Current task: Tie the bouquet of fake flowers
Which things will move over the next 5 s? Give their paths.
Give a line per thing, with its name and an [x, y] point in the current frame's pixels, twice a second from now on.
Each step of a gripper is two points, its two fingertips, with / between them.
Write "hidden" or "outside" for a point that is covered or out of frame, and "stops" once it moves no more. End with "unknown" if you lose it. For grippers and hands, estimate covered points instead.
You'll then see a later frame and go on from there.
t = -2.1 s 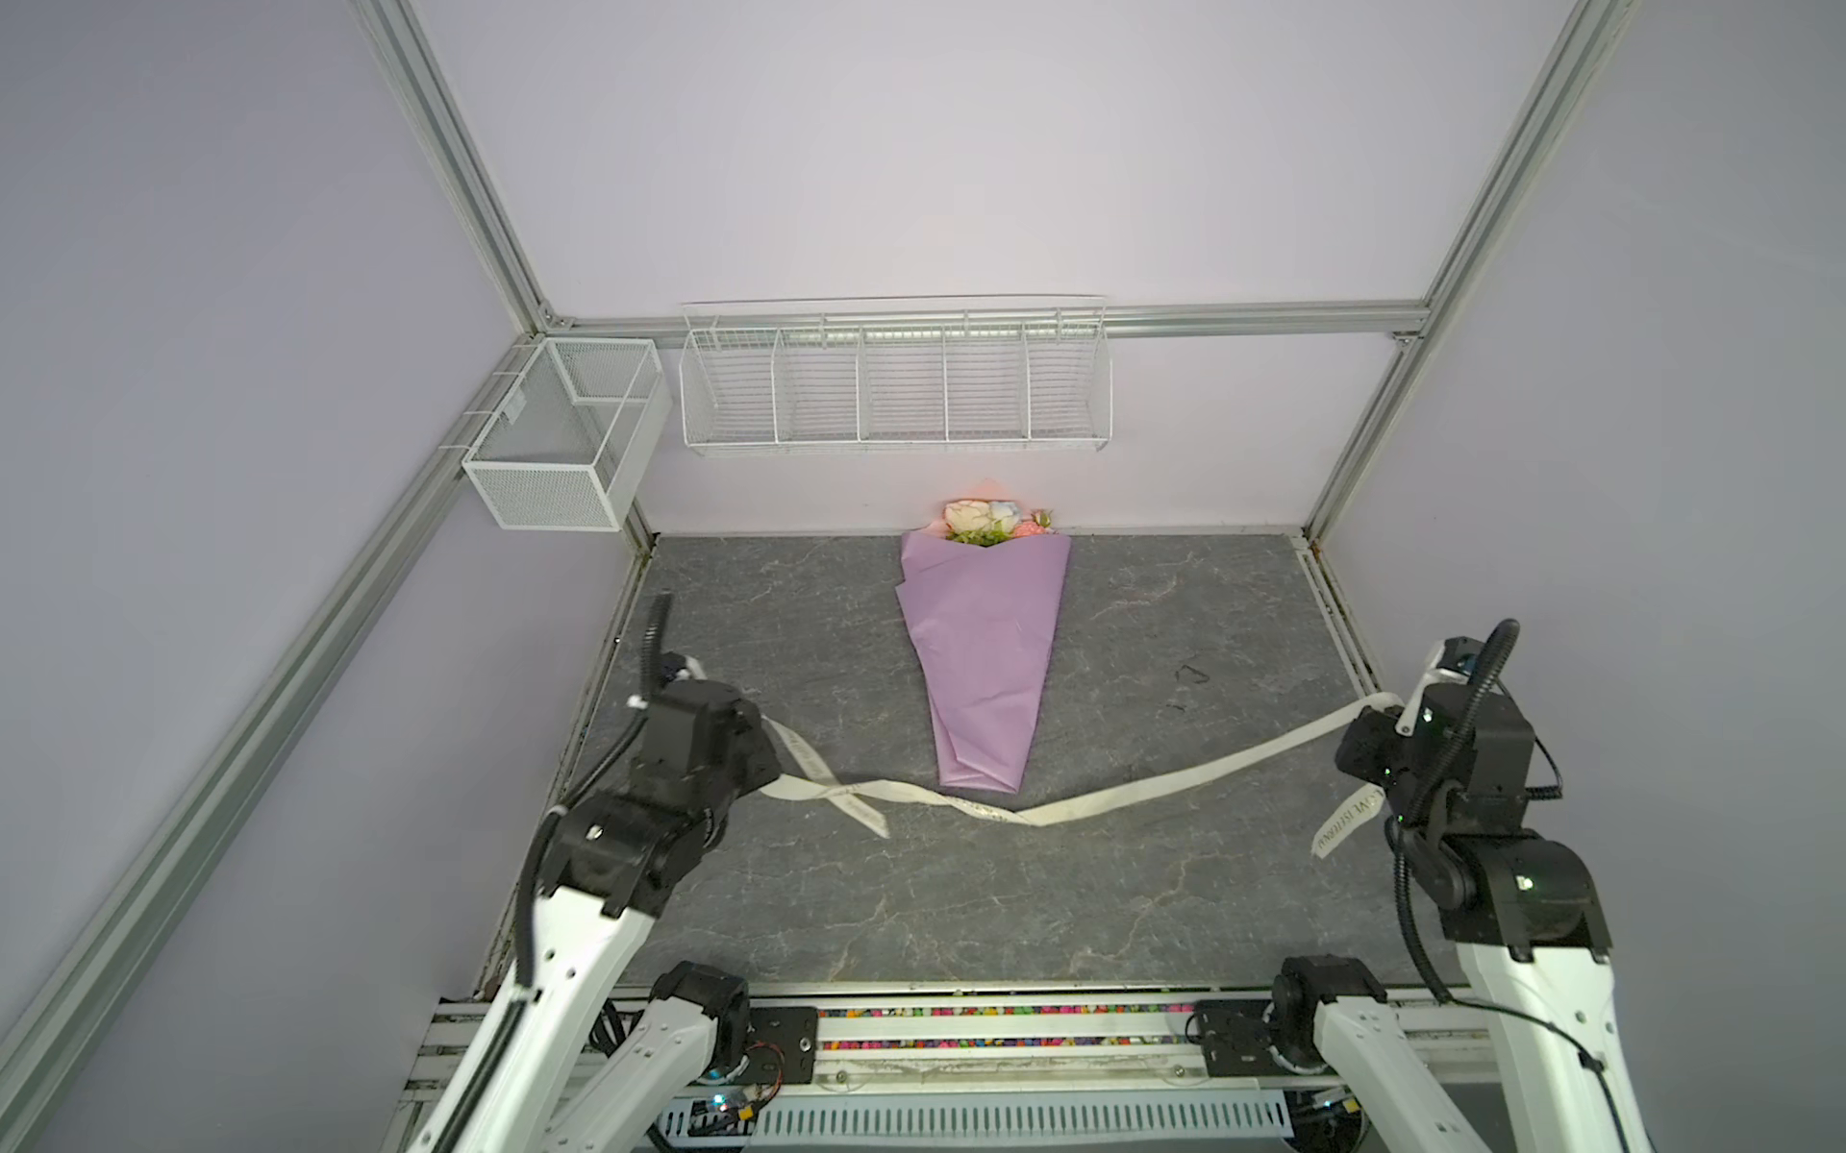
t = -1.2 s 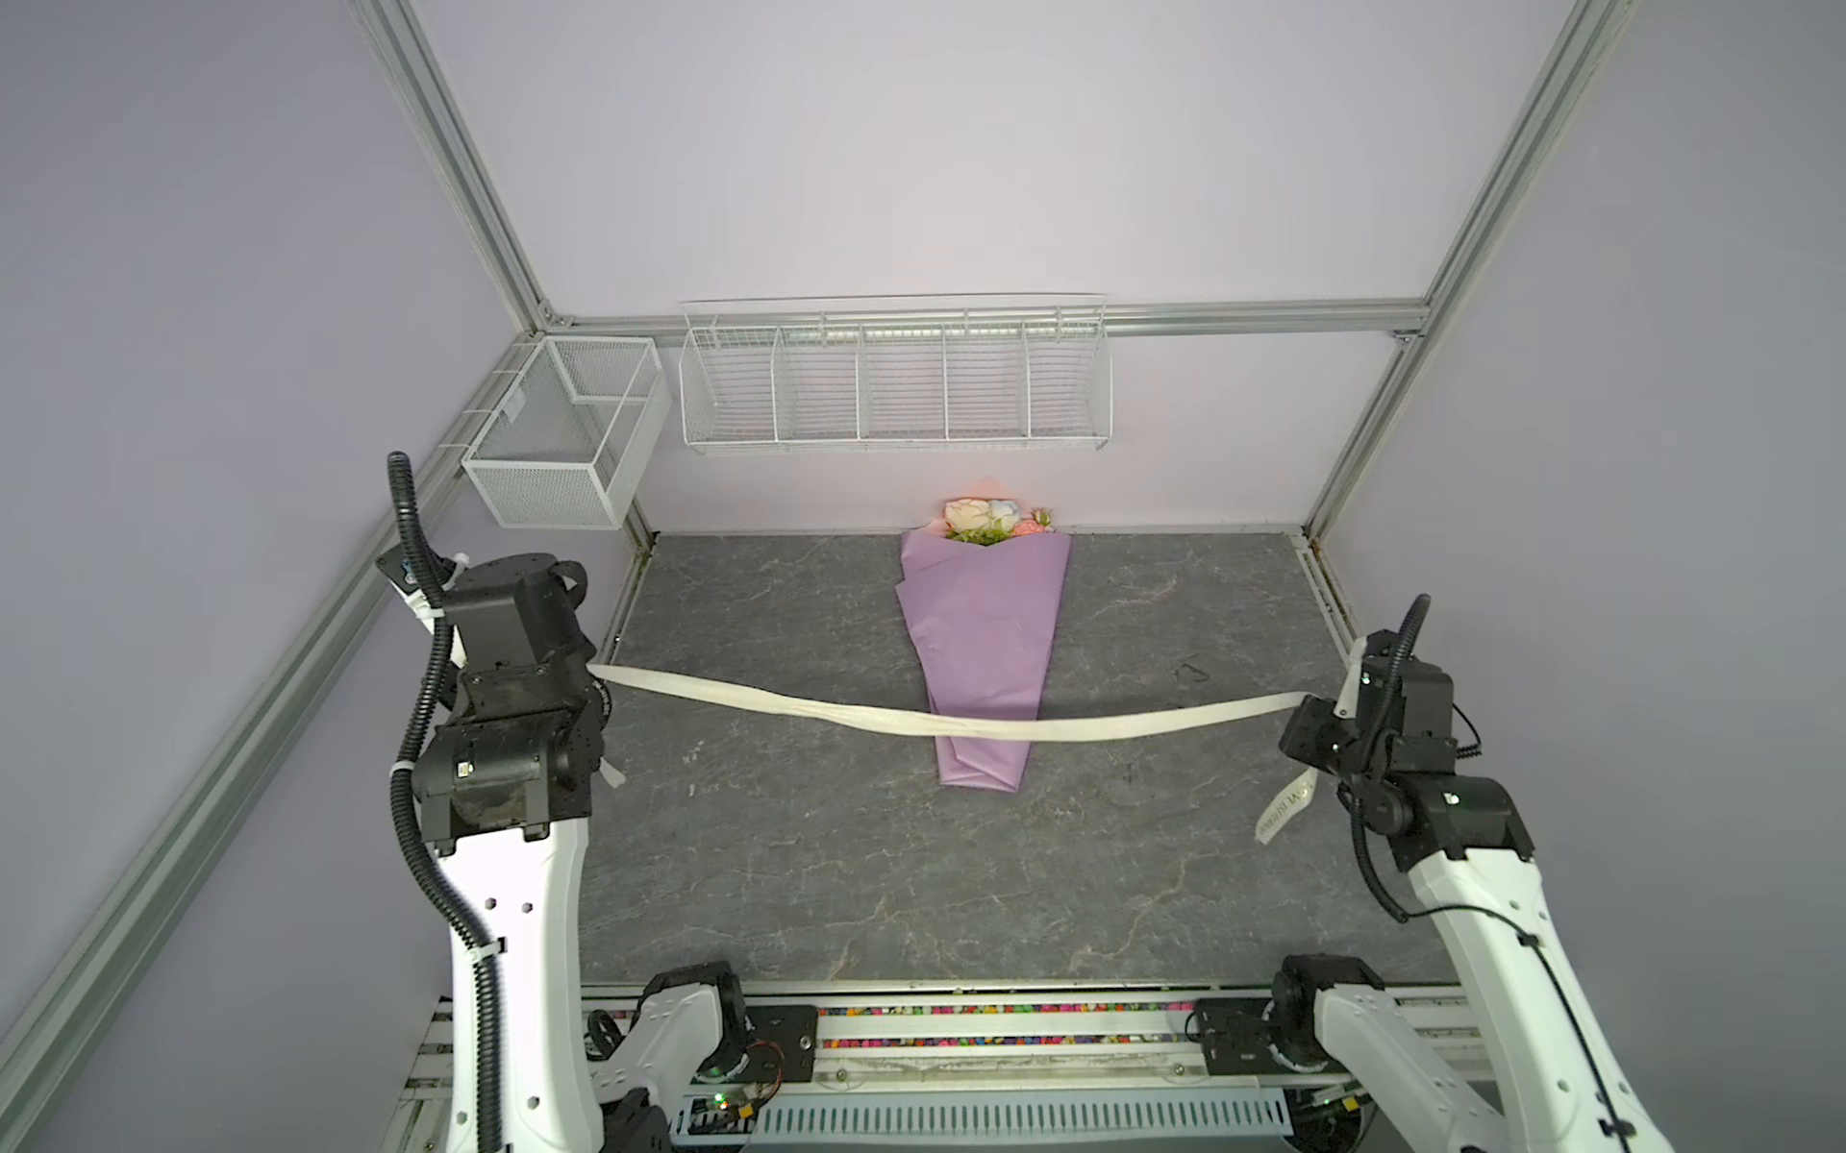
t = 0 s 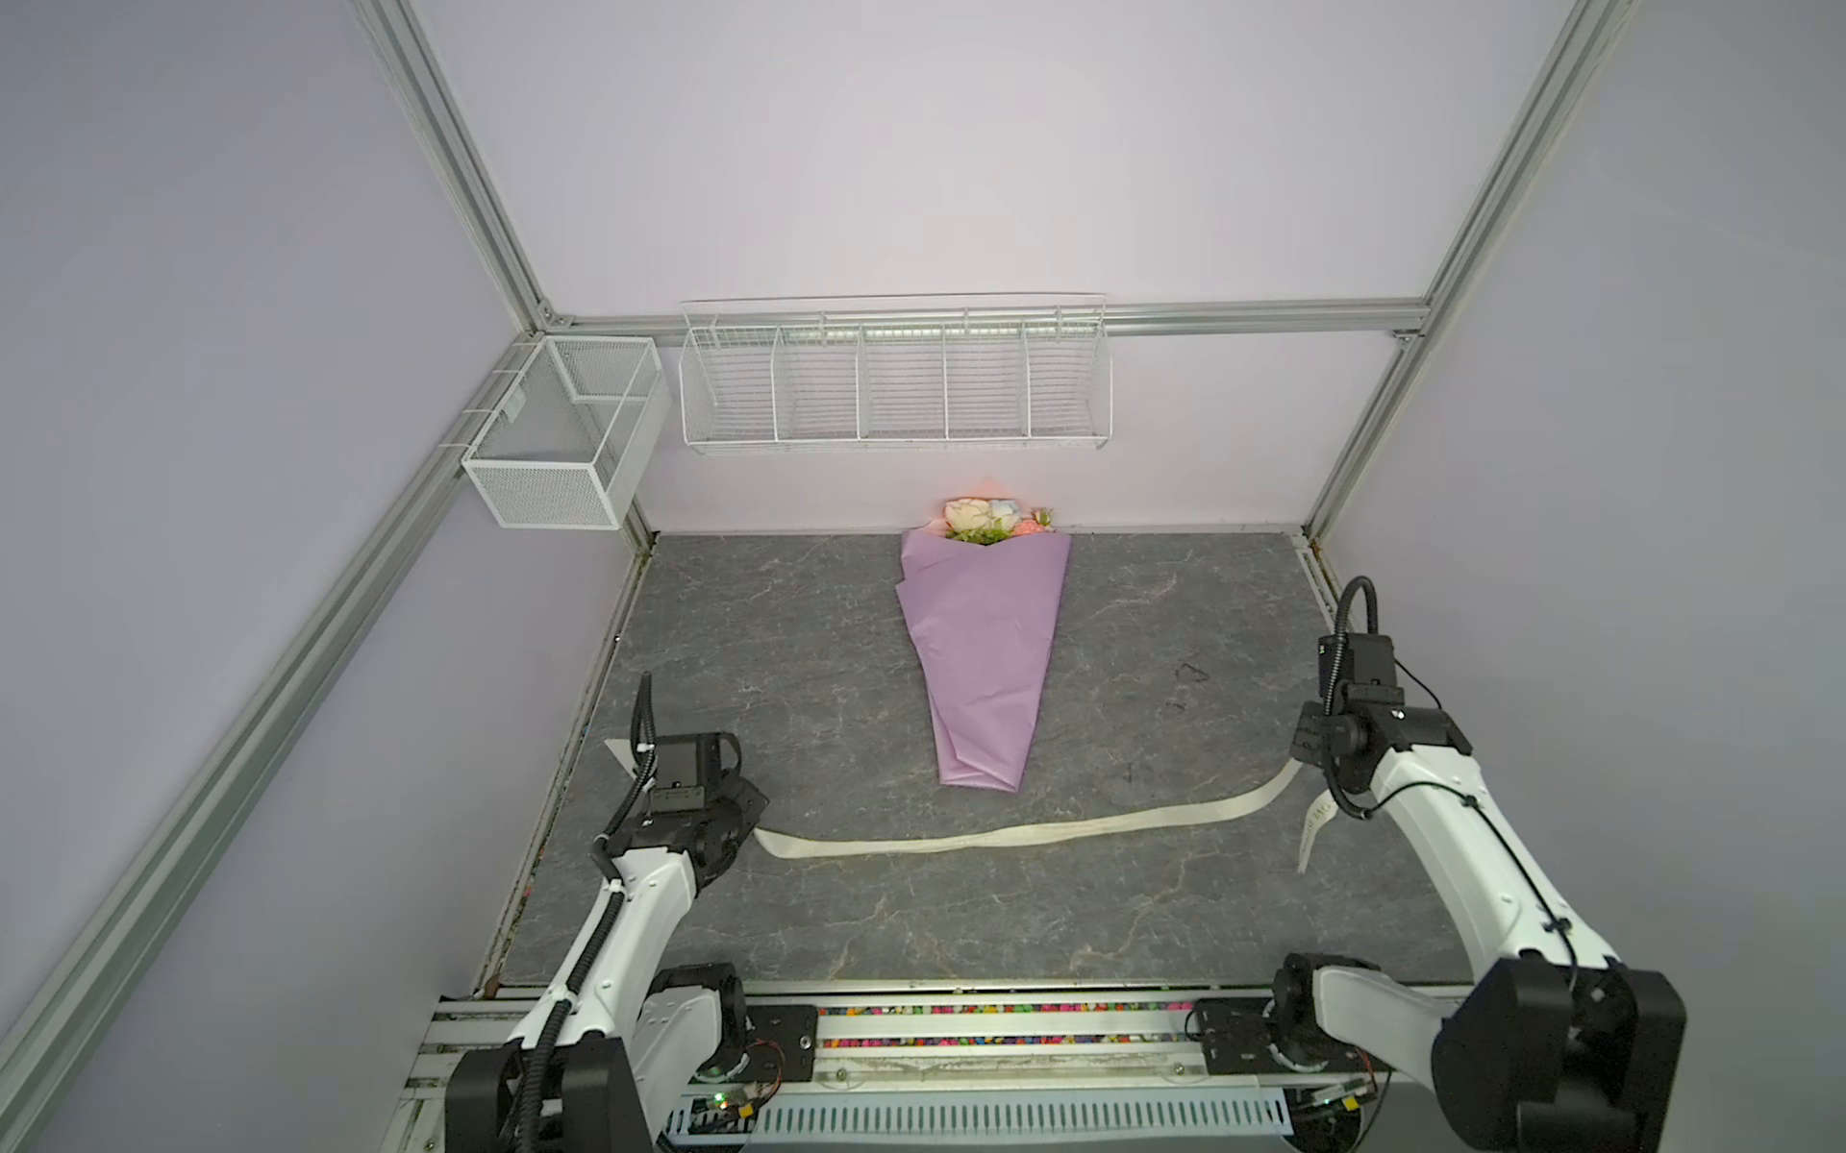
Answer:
cream ribbon: [1053, 830] [1037, 810] [1014, 800] [995, 801] [1010, 798] [1021, 798] [1009, 801] stops
left gripper: [753, 822]/[761, 813] [715, 802]/[724, 793] [690, 792]/[699, 783] [687, 796]/[695, 787] [689, 796]/[698, 787] [692, 796]/[701, 787] [698, 783]/[711, 764] [784, 726]/[798, 703] [861, 669]/[876, 645] [896, 630]/[913, 605] [928, 602]/[936, 592]
right gripper: [1295, 758]/[1301, 749] [1277, 760]/[1283, 751] [1259, 770]/[1265, 760] [1263, 807]/[1289, 767] [1289, 778]/[1312, 749] [1344, 752]/[1356, 744] [1297, 726]/[1290, 705] [1183, 687]/[1170, 666] [1097, 651]/[1083, 632] [1060, 623]/[1041, 600] [1018, 594]/[1009, 585]

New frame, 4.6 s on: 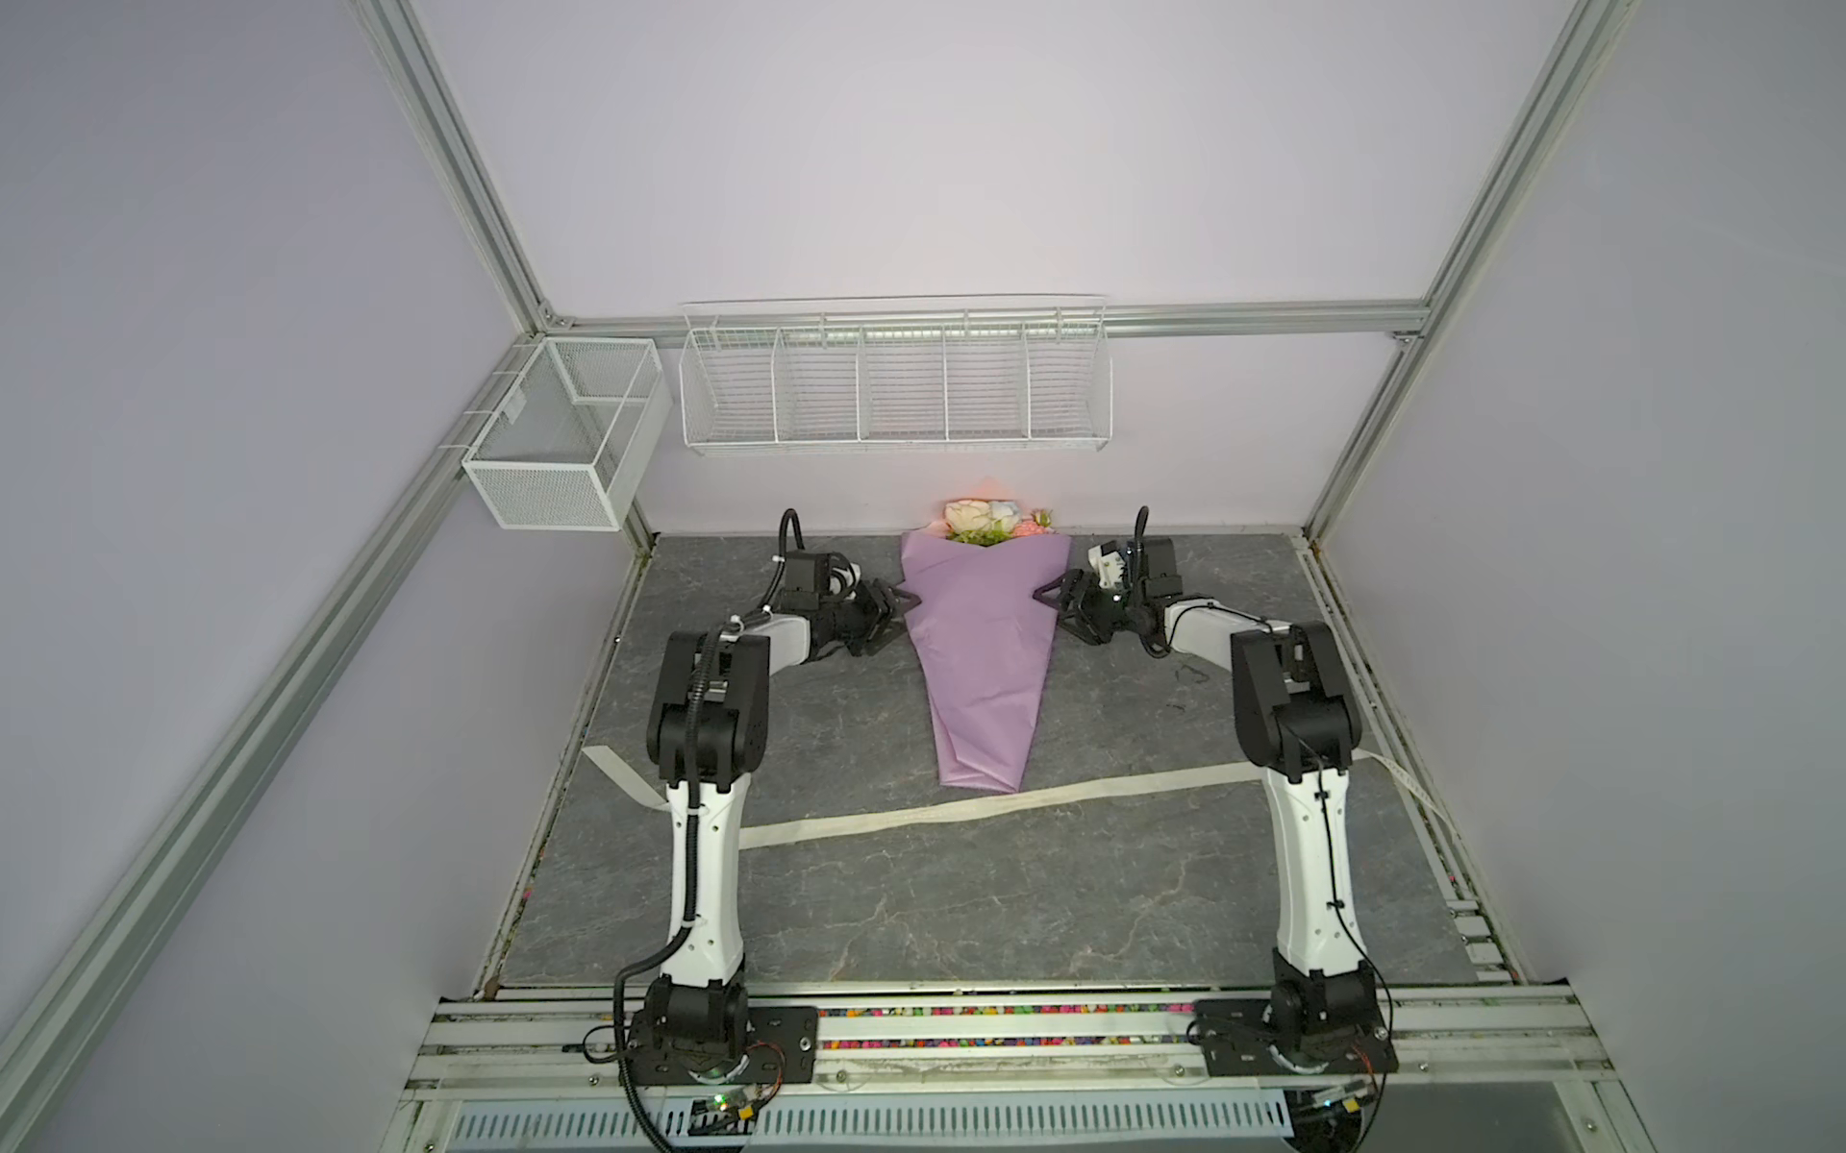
bouquet in purple wrap: [984, 631] [984, 628] [978, 626] [990, 647] [1002, 684] [1004, 740] [995, 769] stops
left gripper: [903, 623]/[920, 597] [934, 597]/[940, 591] [932, 594]/[937, 588] [941, 612]/[946, 606] [949, 646]/[955, 640] [948, 699]/[954, 694] [943, 732]/[948, 726] [937, 740]/[945, 732] [923, 736]/[940, 716] [853, 751]/[873, 728] [735, 789]/[757, 767]
right gripper: [1053, 617]/[1033, 594] [1010, 588]/[1004, 582] [1015, 597]/[1010, 591] [1030, 609]/[1024, 604] [1045, 636]/[1040, 631] [1049, 689]/[1045, 684] [1044, 728]/[1038, 722] [1048, 734]/[1041, 727] [1068, 731]/[1053, 714] [1135, 729]/[1124, 704] [1187, 742]/[1183, 713]

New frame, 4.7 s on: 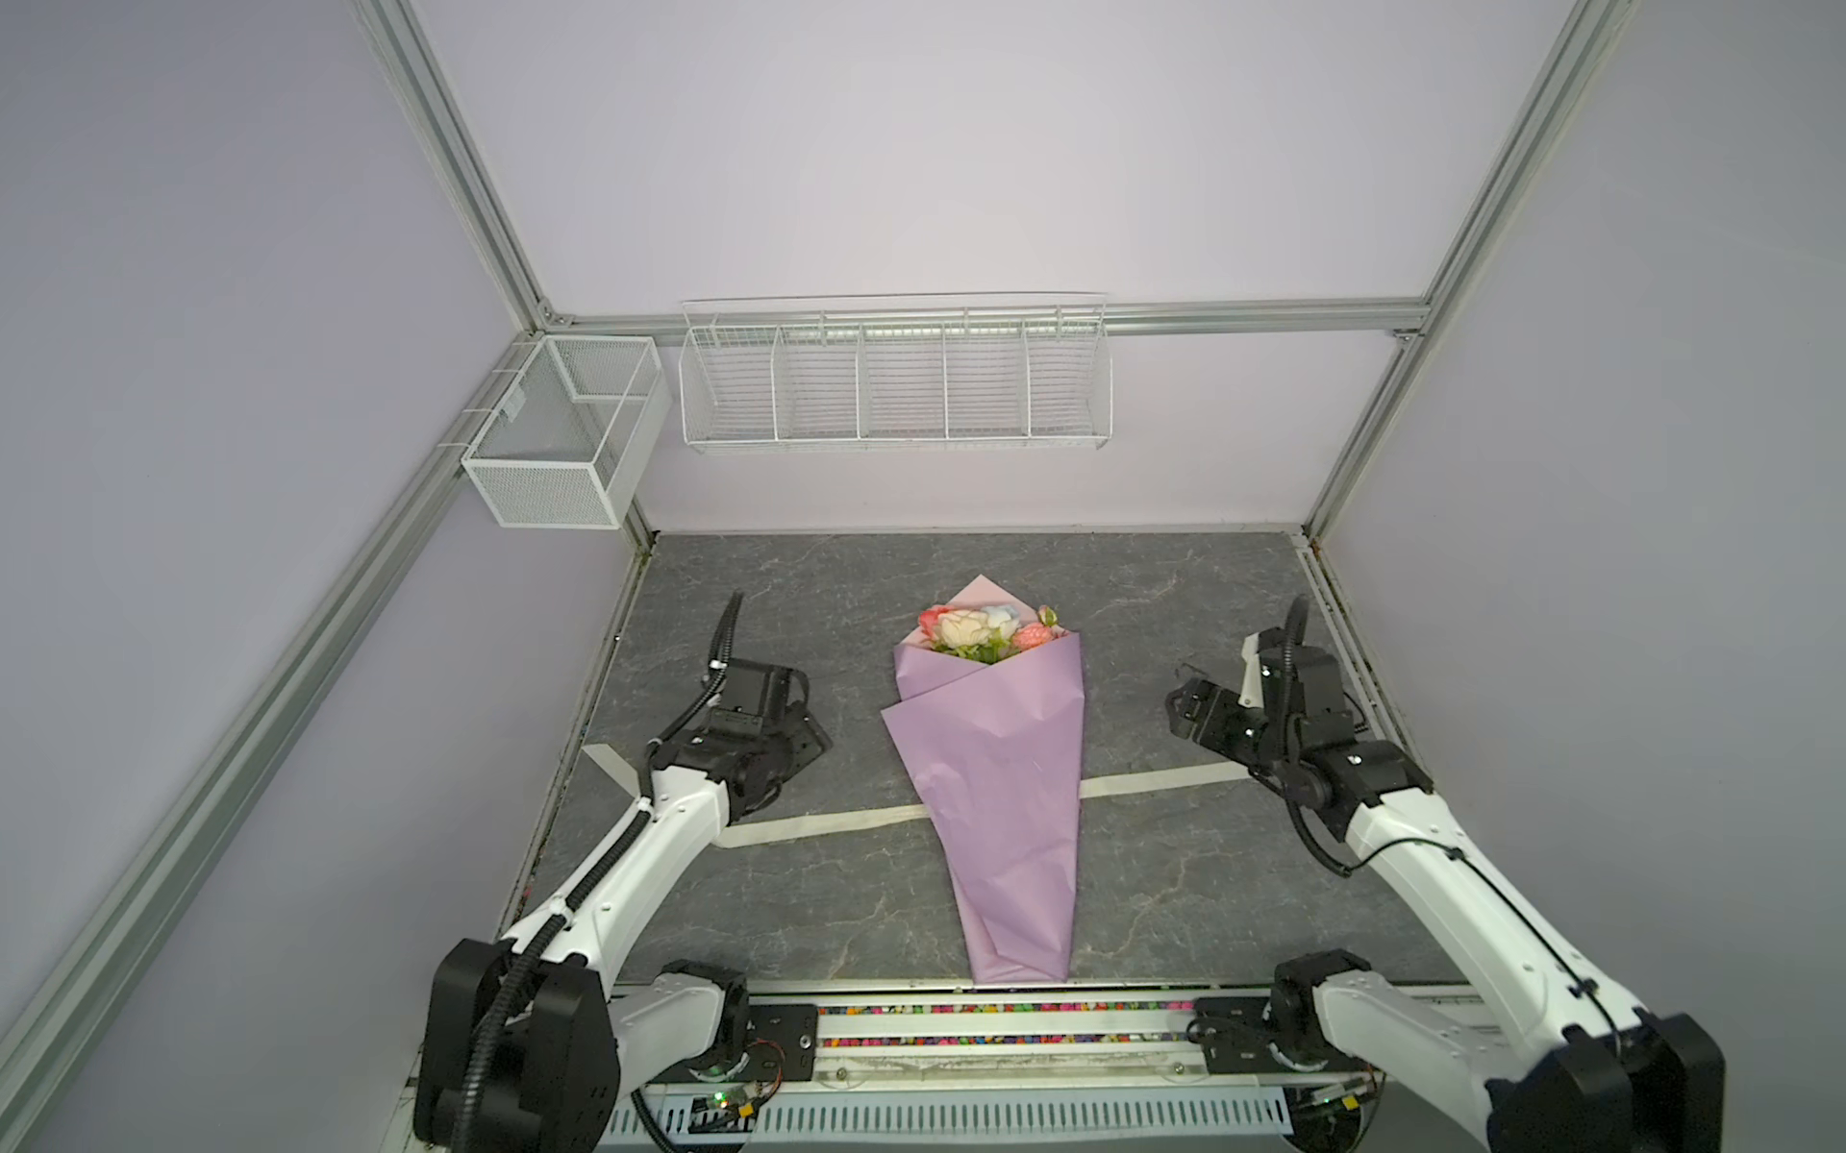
left gripper: [811, 761]/[831, 741] [711, 796]/[735, 771] [711, 791]/[738, 761] [701, 787]/[722, 766] [701, 758]/[712, 749] [733, 745]/[743, 738] [758, 735]/[767, 729] [757, 735]/[766, 729] [754, 727]/[763, 721] [753, 696]/[762, 687] [760, 673]/[769, 665]
right gripper: [1174, 729]/[1168, 700] [1187, 746]/[1184, 718] [1171, 745]/[1169, 719] [1175, 750]/[1173, 724] [1226, 752]/[1229, 726] [1255, 749]/[1261, 725] [1280, 746]/[1286, 723] [1290, 743]/[1286, 722] [1298, 739]/[1287, 721] [1267, 720]/[1259, 706] [1200, 688]/[1193, 676]

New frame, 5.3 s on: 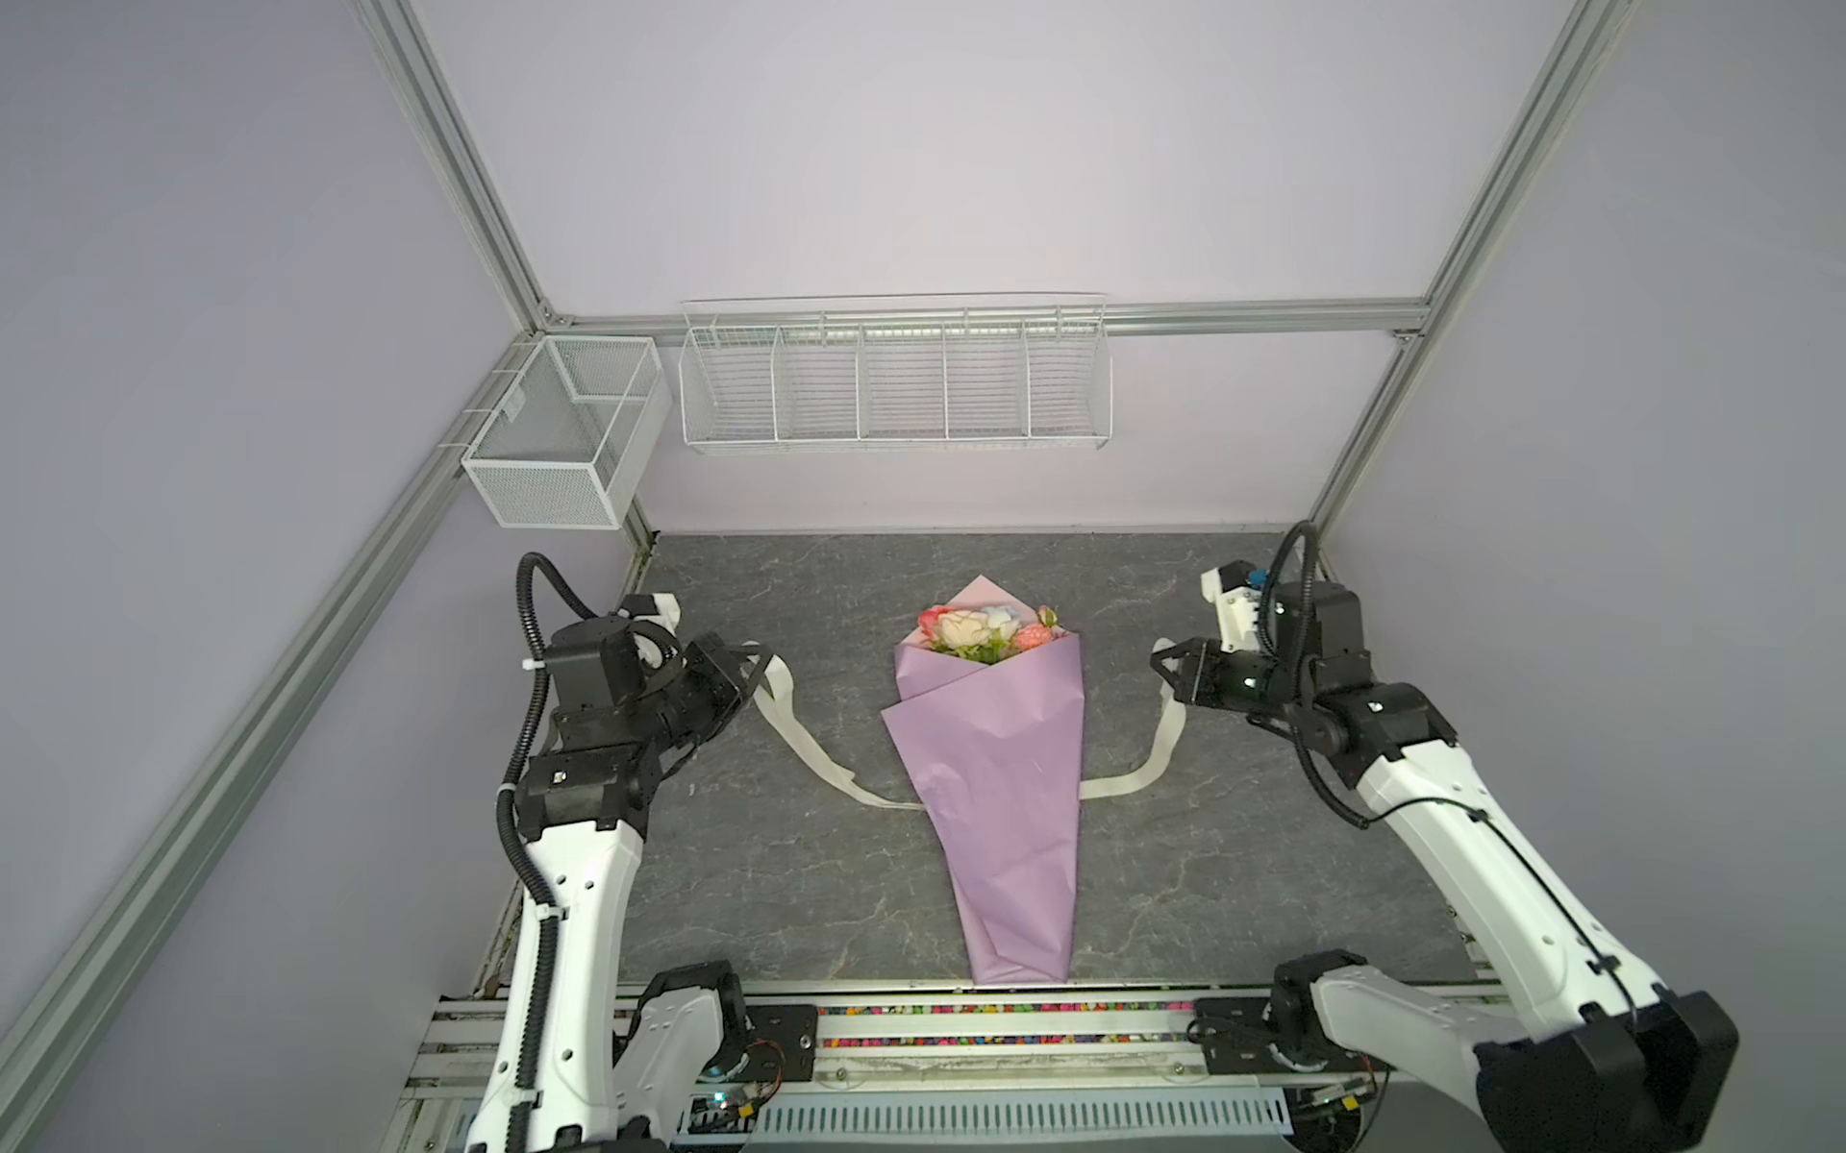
cream ribbon: [966, 773] [923, 767] [909, 781] [894, 796] [893, 805] [900, 810] [902, 806] [904, 802] [910, 804] [930, 828] [934, 830]
left gripper: [764, 660]/[773, 651] [724, 654]/[730, 646] [741, 675]/[747, 666] [758, 695]/[763, 687] [794, 701]/[799, 693] [842, 698]/[848, 689] [866, 699]/[873, 690] [890, 700]/[898, 691] [898, 704]/[909, 691] [857, 725]/[876, 697] [859, 756]/[882, 747]
right gripper: [1159, 669]/[1154, 657] [1099, 675]/[1096, 666] [1068, 677]/[1064, 668] [1036, 679]/[1031, 671] [963, 725]/[958, 716] [862, 798]/[857, 790] [879, 775]/[873, 766] [895, 751]/[890, 742] [917, 755]/[912, 747] [954, 853]/[948, 844] [964, 876]/[958, 864]

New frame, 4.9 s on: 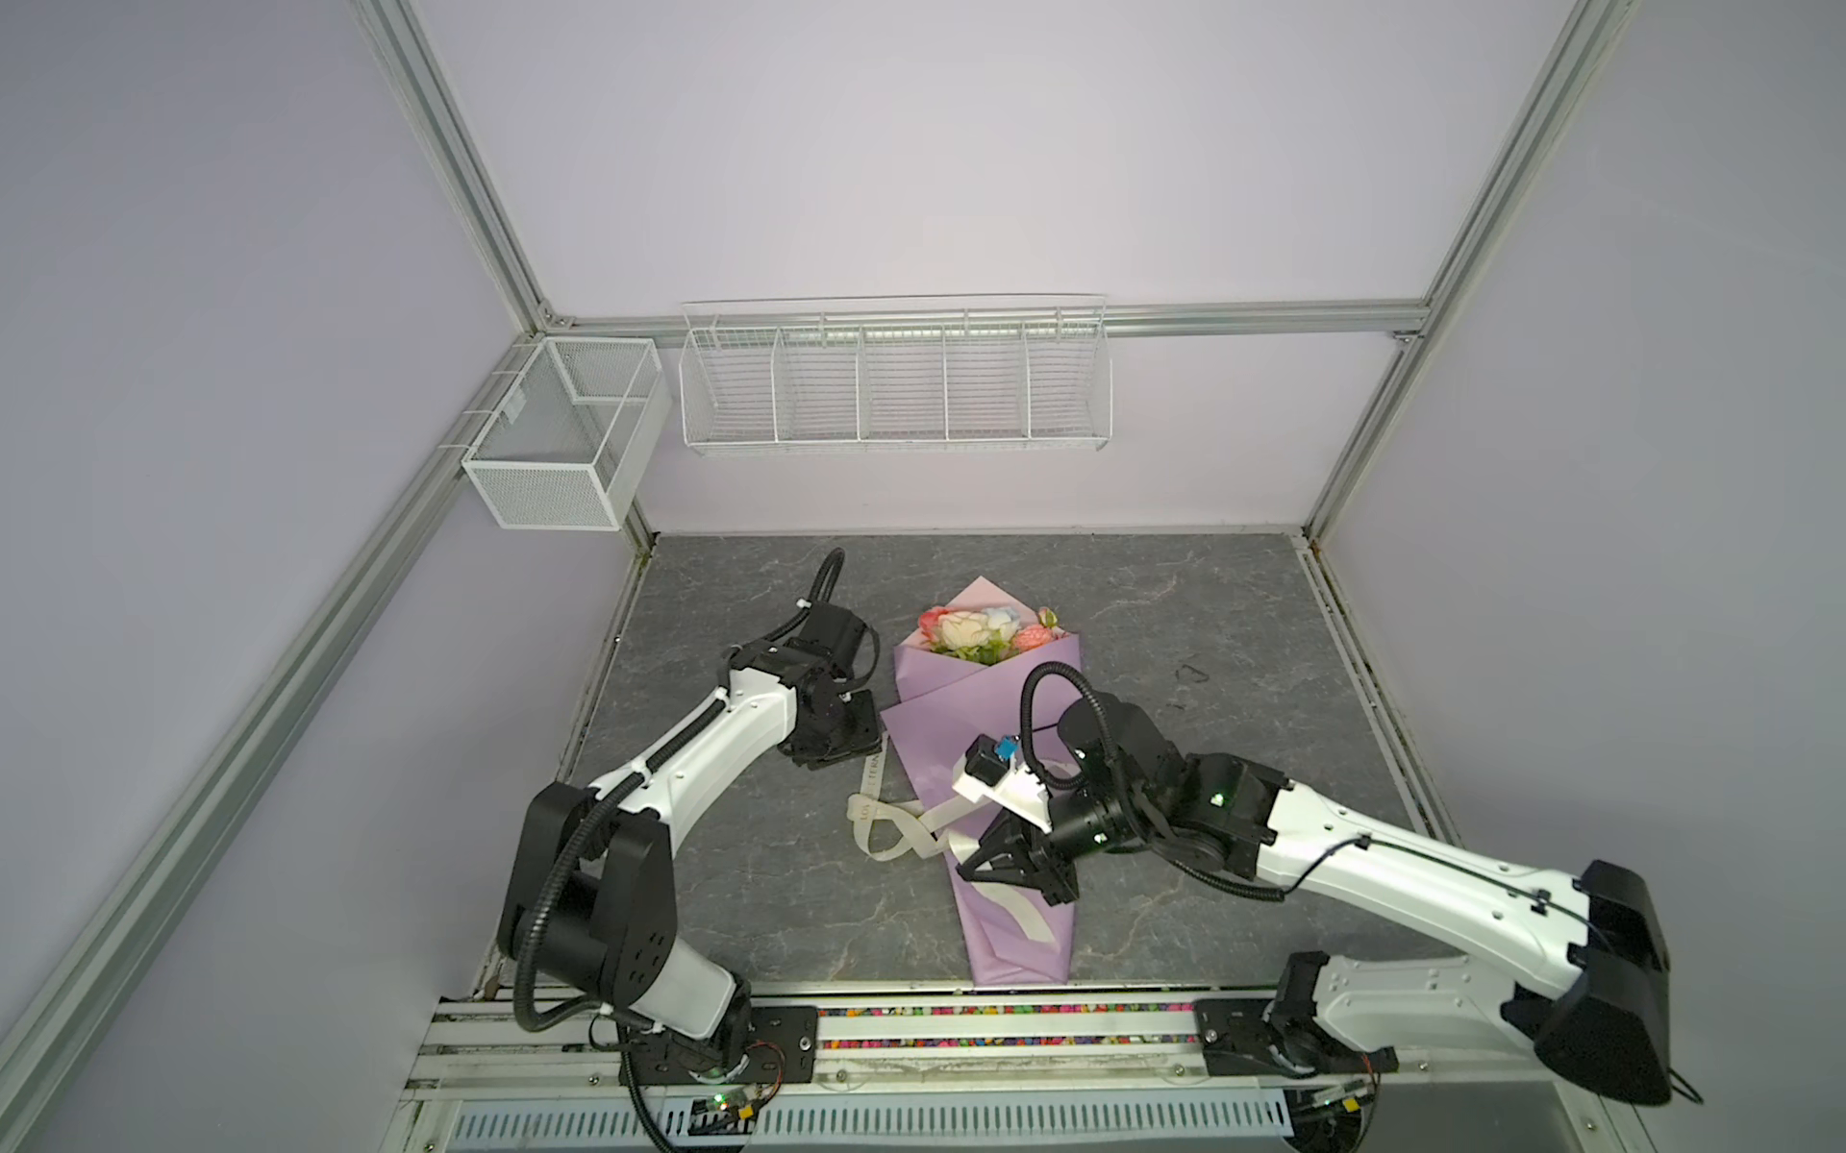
cream ribbon: [934, 830] [934, 830] [934, 830] [942, 814] [952, 793] [945, 782] [939, 772] [948, 783] [927, 792] stops
left gripper: [859, 752]/[883, 741] [857, 773]/[880, 770] [861, 775]/[875, 774] [841, 742]/[852, 741] [811, 698]/[822, 695] [769, 719]/[779, 714] [727, 739]/[735, 734] [740, 805]/[748, 799] [739, 845]/[755, 820] [873, 816]/[890, 790] [943, 807]/[961, 779]
right gripper: [963, 876]/[958, 865] [966, 873]/[960, 859] [964, 864]/[956, 836] [976, 846]/[968, 818] [992, 824]/[987, 801] [1036, 776]/[1030, 759] [1079, 727]/[1073, 717] [1055, 683]/[1050, 674] [1010, 670]/[1004, 661] [1031, 680]/[1026, 671] [1049, 692]/[1043, 683]

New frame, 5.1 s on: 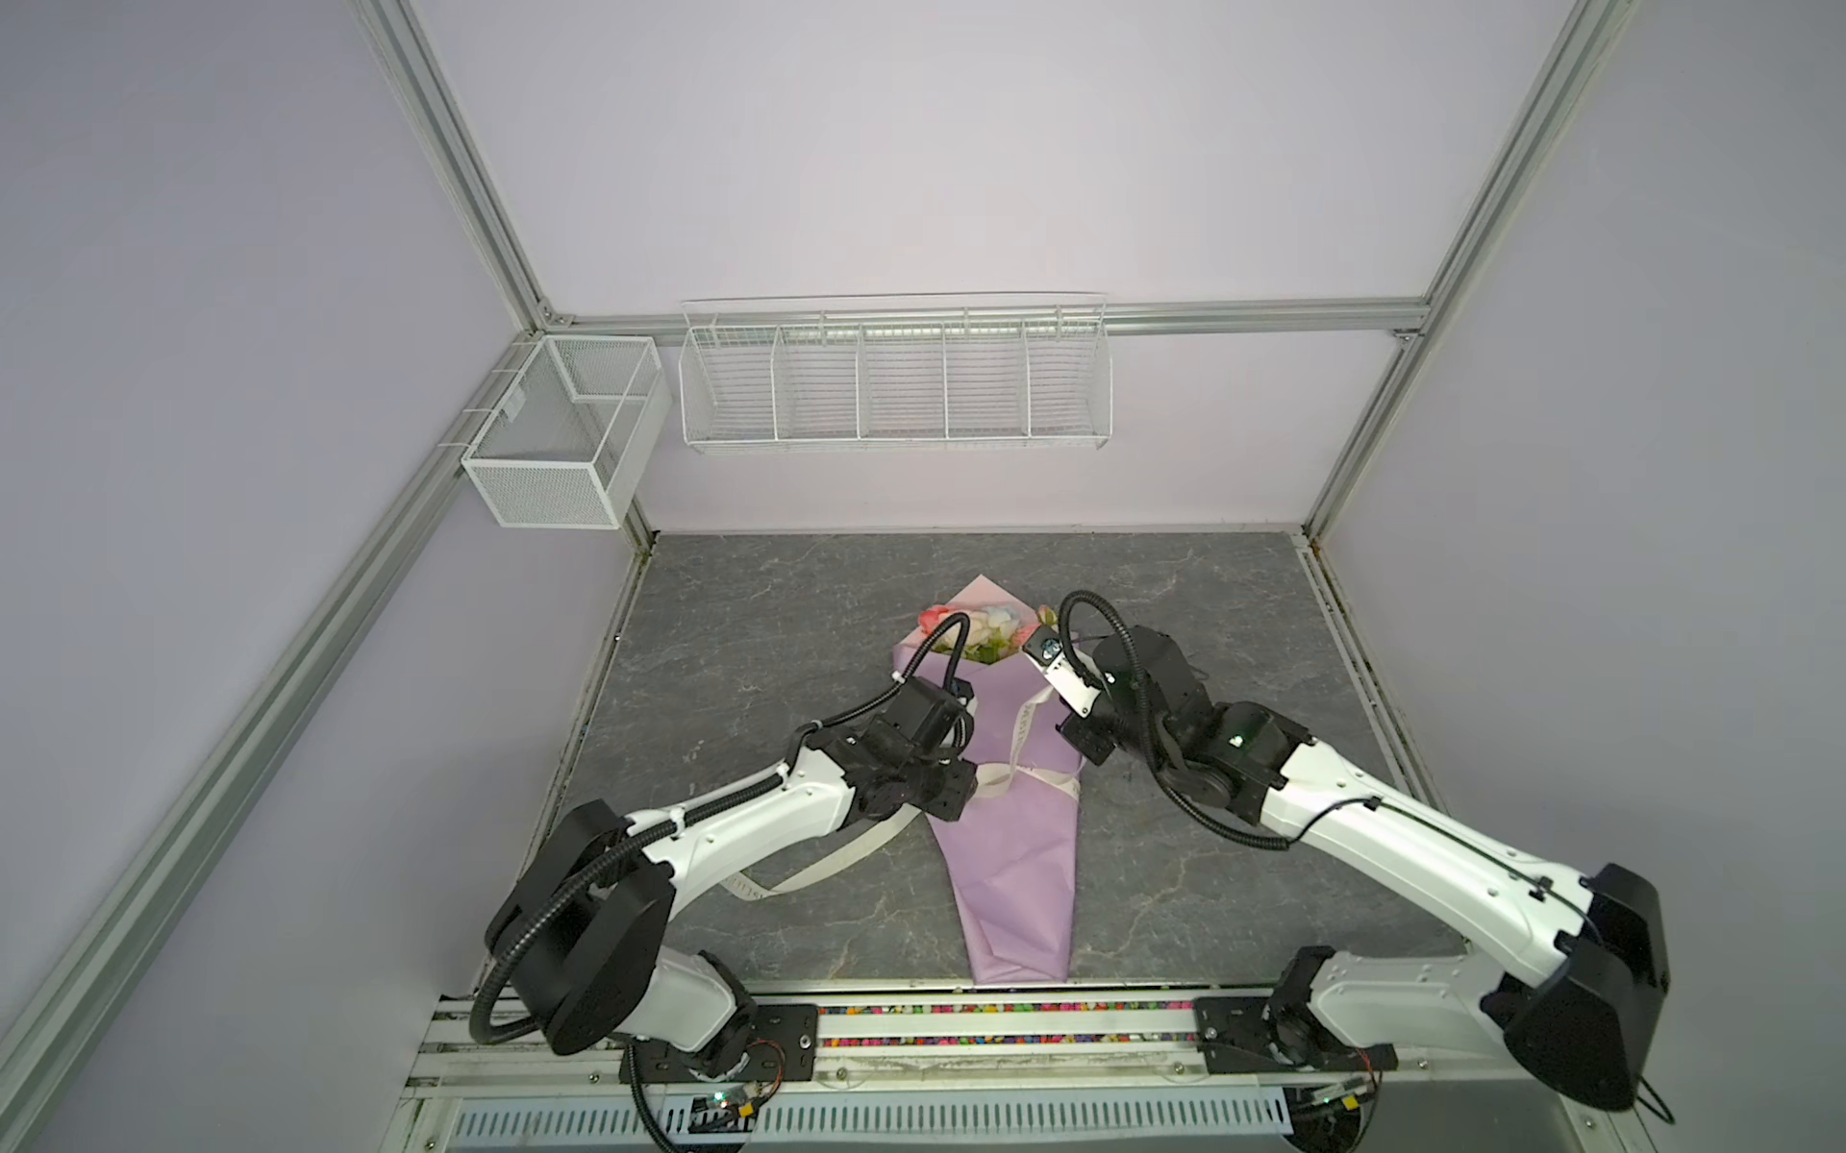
left gripper: [955, 807]/[972, 778] [955, 813]/[975, 784] [956, 811]/[973, 786] [957, 808]/[970, 789] [956, 803]/[968, 787] [953, 794]/[965, 781] [953, 785]/[964, 773] [955, 774]/[966, 762] [956, 767]/[967, 757] stops
right gripper: [1053, 695]/[1047, 686] [1061, 695]/[1056, 686] [1066, 696]/[1060, 687] [1071, 697]/[1065, 688] [1071, 691]/[1065, 682] [1067, 676]/[1061, 668] [1044, 689]/[1038, 680] [1001, 732]/[995, 723] [1013, 756]/[1007, 746] [1034, 776]/[1028, 766] [1053, 796]/[1047, 784]

